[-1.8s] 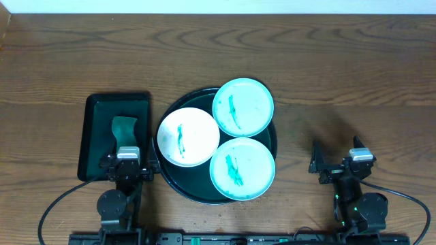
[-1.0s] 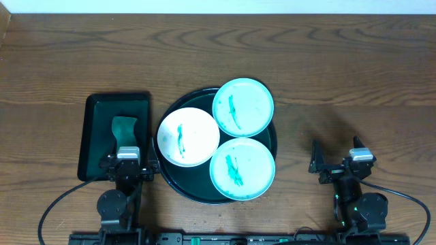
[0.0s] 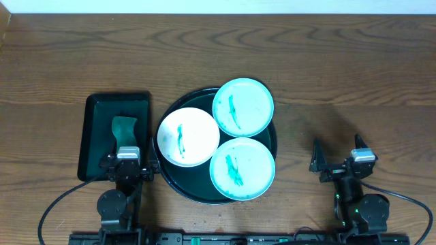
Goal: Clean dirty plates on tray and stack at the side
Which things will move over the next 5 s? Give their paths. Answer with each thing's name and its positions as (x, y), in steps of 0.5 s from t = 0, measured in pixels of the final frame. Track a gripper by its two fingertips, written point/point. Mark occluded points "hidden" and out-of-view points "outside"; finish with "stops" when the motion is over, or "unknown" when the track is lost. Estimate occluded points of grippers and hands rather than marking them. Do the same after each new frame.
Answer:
robot's left gripper: (117, 139)/(150, 139) (115, 129)/(150, 131) (112, 110)/(146, 113) (123, 111)/(153, 113) (106, 113)/(138, 106) (90, 119)/(120, 106) (89, 118)/(120, 106) (91, 119)/(121, 107) (91, 118)/(121, 107) (96, 126)/(125, 115) (118, 136)/(133, 132)
robot's right gripper: (316, 138)/(354, 135) (312, 132)/(350, 125) (298, 101)/(332, 93) (274, 89)/(300, 84) (221, 111)/(239, 110) (212, 135)/(219, 134) (215, 138)/(219, 137) (217, 133)/(225, 132) (216, 135)/(218, 134) stops

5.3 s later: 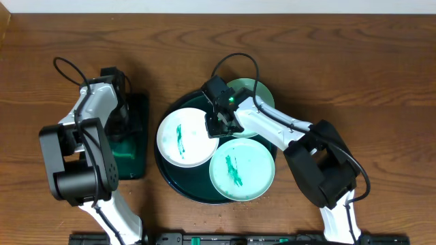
white plate: (188, 137) (188, 137) (188, 137) (188, 138) (188, 138) (190, 138) (190, 137) (191, 129) stops
mint green plate: (244, 108) (244, 108) (244, 108) (245, 108) (245, 108) (245, 107) (247, 108) (253, 112) stops
green sponge: (123, 139) (128, 131) (158, 127) (174, 136) (180, 137) (176, 141) (183, 138) (184, 131) (179, 128) (172, 125) (165, 123)
robot's left gripper: (125, 140)/(131, 139) (128, 132)/(130, 132) (156, 117)/(158, 116) (174, 136)/(176, 136) (194, 137)/(196, 137) (173, 147)/(175, 146) (192, 140)/(194, 139) (186, 128)/(187, 128) (207, 129)/(208, 129) (185, 117)/(187, 116) (163, 120)/(164, 120)

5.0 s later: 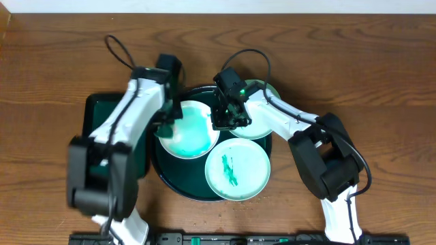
white plate: (189, 130) (187, 133) (186, 112) (191, 97) (205, 92) (265, 86) (325, 81) (322, 116) (315, 121) stops
green sponge: (165, 123) (125, 111) (122, 113) stops
robot's left gripper: (163, 120)/(164, 120) (120, 107)/(122, 106) (115, 111)/(117, 110) stops
robot's right gripper: (218, 127)/(218, 127) (215, 124)/(215, 124) (209, 101)/(209, 101) (205, 91)/(205, 91) (216, 86)/(216, 86) (231, 73)/(231, 73) (364, 79)/(364, 79) (353, 127)/(353, 127) (337, 127)/(345, 131) (288, 84)/(306, 85) (273, 98)/(273, 98)

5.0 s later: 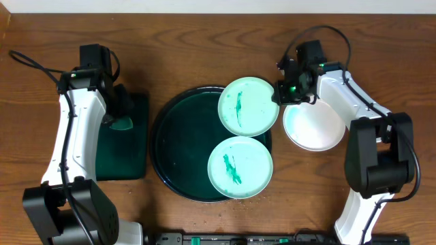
mint green plate: (249, 107) (216, 115) (195, 127) stops
green sponge: (122, 114) (130, 113) (151, 113) (170, 118) (177, 125) (184, 128) (192, 128) (183, 131) (198, 124) (182, 123) (181, 129)
robot's left gripper: (116, 112)/(118, 111) (124, 109)/(126, 108) (146, 107)/(148, 106) (174, 118)/(176, 118) (177, 120)/(178, 120) (192, 128)/(194, 128) (183, 121)/(185, 120) (185, 131)/(186, 131) (208, 120)/(209, 120) (169, 121)/(171, 121) (195, 136)/(197, 136)
robot's right gripper: (273, 98)/(275, 98) (242, 100)/(242, 100) (221, 120)/(221, 120) (218, 115)/(218, 115) stops

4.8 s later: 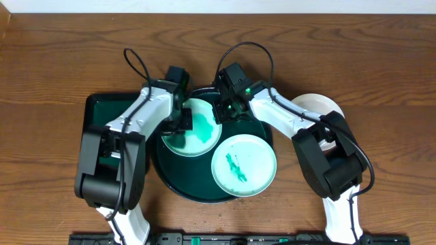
mint green plate: (191, 127) (191, 127) (191, 127) (192, 127) (192, 128) (192, 128) (192, 128) (193, 126) (205, 107) (212, 99) (205, 102)
green sponge: (177, 132) (187, 124) (140, 105) (124, 103) stops
robot's left gripper: (181, 133)/(183, 133) (188, 120)/(189, 120) (130, 97)/(132, 96) (120, 99)/(122, 99) stops
robot's right gripper: (218, 115)/(218, 115) (218, 115)/(218, 115) (219, 121)/(222, 121) (221, 117)/(221, 117) (223, 88)/(223, 88) (221, 109)/(226, 108) (217, 123)/(218, 123) (219, 119)/(219, 119) (229, 93)/(229, 93) (230, 88)/(230, 88) (231, 87)/(231, 87)

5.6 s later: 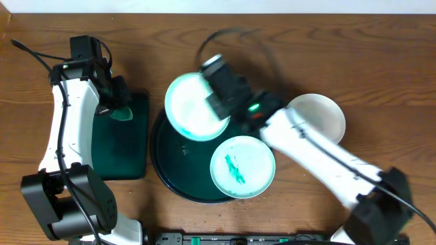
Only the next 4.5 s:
mint green plate: (197, 107) (242, 112) (287, 118) (314, 122) stops
mint green plate: (243, 167) (243, 167) (243, 167) (243, 167) (243, 167) (243, 167) (223, 146) (207, 132) (205, 136) (205, 137)
green sponge: (121, 105) (121, 105) (121, 104) (121, 104) (121, 104) (121, 104) (121, 104) (123, 104) (134, 101) (147, 99)
robot's left gripper: (118, 102)/(120, 101) (118, 102)/(120, 101) (118, 101)/(120, 100) (118, 101)/(120, 100) (118, 100)/(119, 100) (118, 100)/(119, 100) (118, 100)/(119, 100) (118, 100)/(120, 100) (137, 96)/(139, 95) (152, 95)/(154, 95)
robot's right gripper: (224, 88)/(224, 88) (324, 81)/(324, 81) (353, 128)/(353, 128) (309, 117)/(325, 122) (269, 142)/(285, 141) (271, 160)/(275, 159) (250, 133)/(250, 133) (233, 125)/(233, 125) (230, 126)/(236, 126) (230, 127)/(230, 127)

